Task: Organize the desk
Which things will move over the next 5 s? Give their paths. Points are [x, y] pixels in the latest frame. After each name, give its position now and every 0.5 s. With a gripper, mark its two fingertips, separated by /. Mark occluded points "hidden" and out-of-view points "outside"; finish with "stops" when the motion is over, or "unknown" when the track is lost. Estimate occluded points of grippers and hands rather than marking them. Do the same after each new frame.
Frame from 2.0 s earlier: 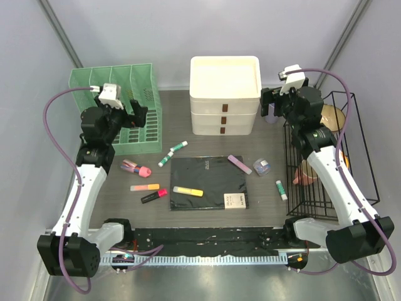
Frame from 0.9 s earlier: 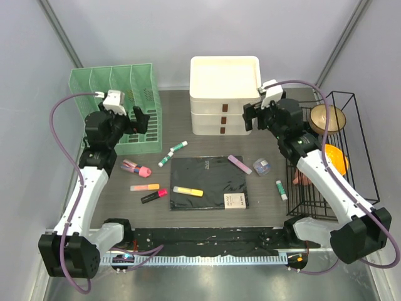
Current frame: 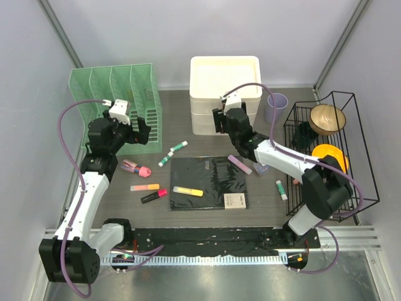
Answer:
cream drawer with brown tab: [225, 107] [225, 107] [225, 107] [225, 107] [225, 110] [225, 113] stops
robot's left gripper: [128, 121]/[150, 127] [127, 123]/[149, 129] [126, 124]/[148, 129] [126, 125]/[148, 130] [126, 125]/[148, 130] [131, 130]/[152, 138] [139, 139]/[158, 149] [149, 150]/[165, 163] [151, 161]/[164, 173] [157, 157]/[166, 166] [165, 159]/[166, 160]
robot's right gripper: [219, 118]/[236, 114] [220, 112]/[232, 110] [225, 110]/[227, 110] [225, 110]/[225, 110] [224, 119]/[224, 119] [224, 126]/[224, 126] [225, 130]/[225, 130] [218, 140]/[230, 134] [217, 143]/[232, 135] stops

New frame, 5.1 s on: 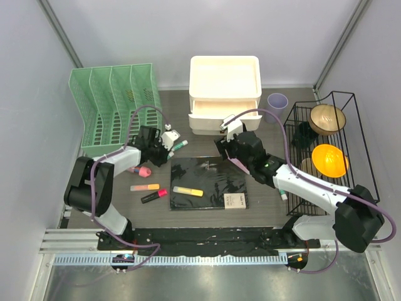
green and white glue stick: [165, 159] [167, 143] [177, 110] [203, 103] [210, 107] [214, 115] hidden hidden hidden hidden hidden
robot's left gripper: [166, 160]/[166, 160] [164, 146]/[165, 147] [177, 112]/[178, 114] [210, 102]/[211, 104] [214, 111]/[214, 113] [211, 104]/[216, 114] [200, 91]/[208, 105] [173, 116]/[183, 132] [171, 129]/[181, 146] [172, 133]/[180, 148] [174, 136]/[180, 149]
robot's right gripper: [219, 145]/[233, 136] [223, 142]/[239, 132] [228, 142]/[244, 132] [231, 140]/[248, 130] [235, 140]/[251, 131] [234, 141]/[250, 131] stops

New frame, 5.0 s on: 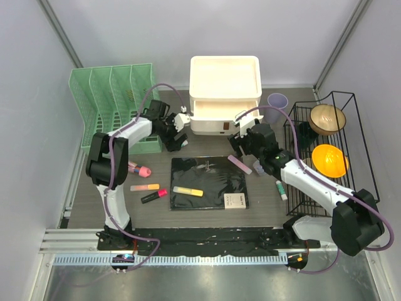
green and white glue stick: [179, 146] [179, 146] [179, 143] [178, 133] [175, 110] [187, 102] [212, 106] [217, 106] [216, 112] [217, 114] [217, 117]
robot's left gripper: [174, 135]/[180, 149] [175, 142]/[178, 149] [176, 146]/[177, 148] [174, 136]/[176, 138] [171, 119]/[173, 122] [185, 93]/[187, 96] [211, 109]/[212, 112] [214, 107]/[216, 110] [212, 106]/[216, 114] [207, 95]/[219, 112] [192, 92]/[207, 112]
robot's right gripper: [235, 144]/[250, 133] [235, 144]/[250, 134] [234, 144]/[250, 134] [234, 145]/[249, 135] [234, 145]/[249, 135] [234, 144]/[249, 134] [234, 144]/[249, 134] [234, 144]/[249, 134] [235, 142]/[250, 132] [246, 146]/[262, 135] [261, 167]/[274, 154]

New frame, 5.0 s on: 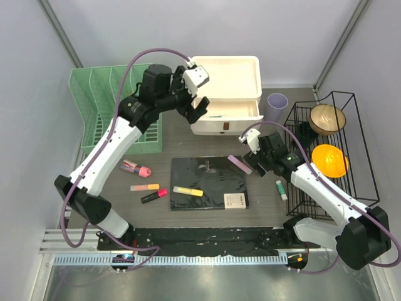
green and white glue stick: [281, 190] [281, 190] hidden hidden hidden [261, 155] hidden hidden hidden [217, 116] [217, 116]
robot's left gripper: [193, 90]/[208, 111] [182, 111]/[197, 130] [180, 113]/[195, 132] [179, 115]/[194, 133] [175, 113]/[191, 132] [166, 111]/[184, 127] [163, 113]/[182, 128] [161, 115]/[180, 129] [160, 116]/[179, 129] stops
robot's right gripper: [260, 166]/[273, 153] [275, 190]/[285, 176] [278, 199]/[287, 186] [278, 194]/[282, 187] [276, 195]/[277, 192] [268, 164]/[270, 160] [253, 119]/[256, 116] [240, 108]/[243, 105] [234, 112]/[240, 105] [231, 113]/[238, 105] [229, 117]/[243, 104]

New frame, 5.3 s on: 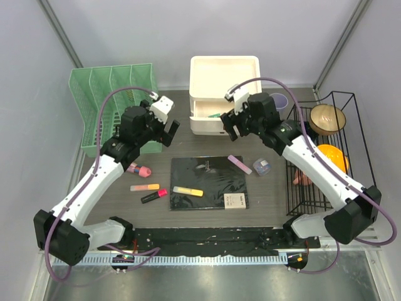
cream drawer with brown tab: [226, 116] [226, 115] [227, 114] [226, 110] [224, 106] [223, 104] stops
robot's left gripper: [156, 117]/[175, 130] [153, 122]/[173, 135] [152, 125]/[172, 137] [152, 126]/[172, 139] [151, 126]/[171, 139] [152, 128]/[171, 140] [152, 129]/[171, 142] stops
robot's right gripper: [226, 128]/[242, 117] [220, 131]/[237, 122] [215, 130]/[233, 123] [211, 119]/[230, 115] [208, 111]/[227, 107] [207, 107]/[226, 103] [206, 106]/[224, 101] [210, 118]/[228, 114] [210, 120]/[226, 117] [211, 121]/[224, 118] [215, 118]/[225, 116]

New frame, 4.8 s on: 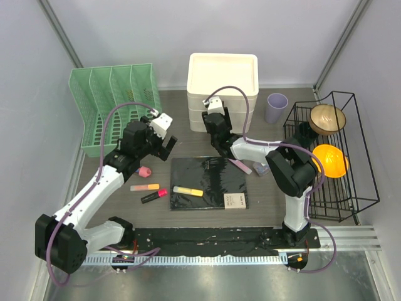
cream drawer with brown tab: [221, 116] [221, 116] [221, 116] [221, 117] [221, 120] [221, 122] stops
robot's left gripper: [153, 132]/[171, 145] [153, 133]/[172, 146] [154, 133]/[172, 146] [154, 133]/[172, 146] [153, 133]/[172, 146] [154, 134]/[172, 147] [155, 135]/[172, 149] [155, 136]/[173, 150] [155, 137]/[172, 151] [156, 138]/[173, 153] [157, 140]/[173, 155]
robot's right gripper: [213, 120]/[224, 117] [218, 118]/[224, 116] [222, 117]/[222, 117] [222, 120]/[222, 120] [221, 125]/[221, 125] [221, 131]/[221, 131] [221, 133]/[221, 133] [217, 138]/[223, 135] [216, 142]/[227, 137] [229, 158]/[240, 148] [237, 164]/[247, 153]

